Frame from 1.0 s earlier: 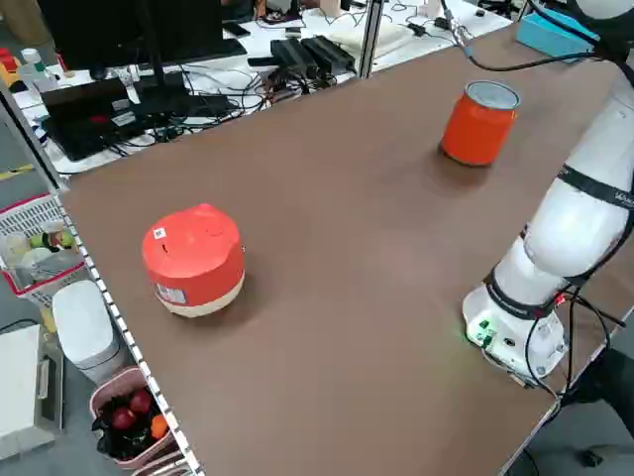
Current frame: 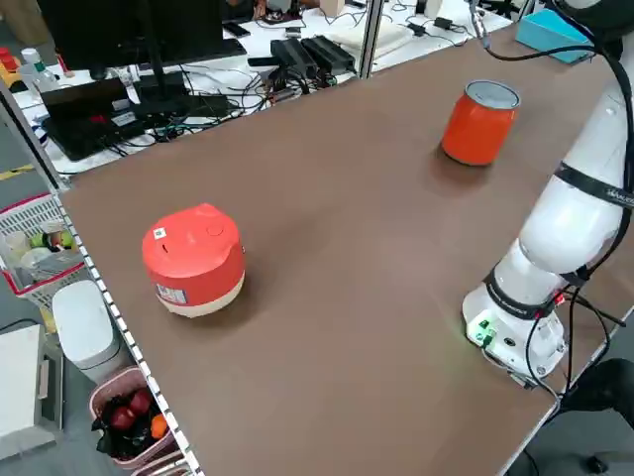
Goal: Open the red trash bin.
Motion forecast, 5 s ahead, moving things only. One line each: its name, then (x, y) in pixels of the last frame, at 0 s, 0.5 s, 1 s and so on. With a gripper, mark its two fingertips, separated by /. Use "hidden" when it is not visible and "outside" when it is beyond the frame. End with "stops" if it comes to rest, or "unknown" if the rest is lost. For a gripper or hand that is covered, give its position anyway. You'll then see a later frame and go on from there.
black robot gripper: outside outside (466, 56)/(470, 59) (468, 73)/(472, 76) (469, 91)/(473, 94) (470, 94)/(474, 97) (470, 94)/(474, 97) (470, 94)/(474, 97) (459, 77)/(465, 81) (449, 60)/(457, 66) (409, 46)/(416, 50)

